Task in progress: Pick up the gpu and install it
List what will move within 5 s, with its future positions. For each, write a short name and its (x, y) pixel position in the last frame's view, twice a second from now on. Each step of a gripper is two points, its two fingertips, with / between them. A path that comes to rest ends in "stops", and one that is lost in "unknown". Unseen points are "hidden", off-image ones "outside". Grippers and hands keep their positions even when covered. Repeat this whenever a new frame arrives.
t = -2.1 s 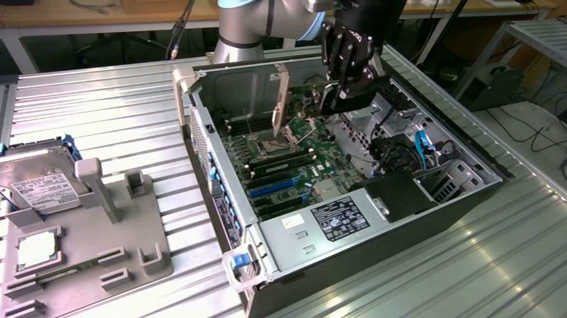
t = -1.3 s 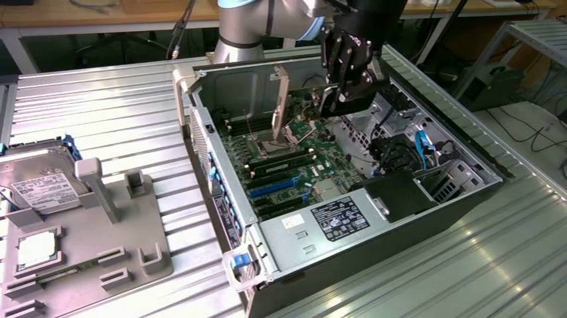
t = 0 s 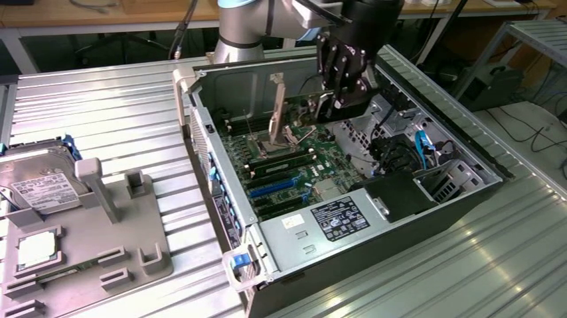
graphics card with metal bracket: (321, 108) (319, 109) (317, 112) (315, 114) (313, 117) (309, 120) (306, 124) (303, 126) (299, 129) (297, 131) (296, 132)
gripper: (326, 106)/(332, 114) (324, 108)/(330, 116) (323, 110)/(329, 118) (319, 111)/(325, 119) (318, 114)/(324, 122) (316, 118)/(321, 126) (312, 120)/(317, 128) (308, 123)/(314, 131) (305, 125)/(310, 133) stops

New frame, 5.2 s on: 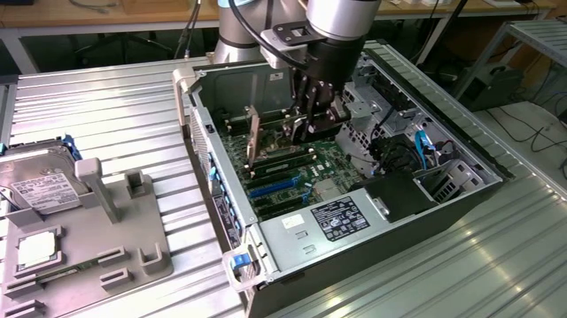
graphics card with metal bracket: (296, 133) (292, 138) (288, 144) (283, 153) (280, 160) (278, 165) (276, 170) (275, 173) stops
gripper: (302, 128)/(307, 136) (298, 131)/(303, 139) (294, 138)/(299, 146) (288, 149)/(292, 157) (286, 156)/(291, 164) (282, 164)/(286, 172) (280, 166)/(284, 174) stops

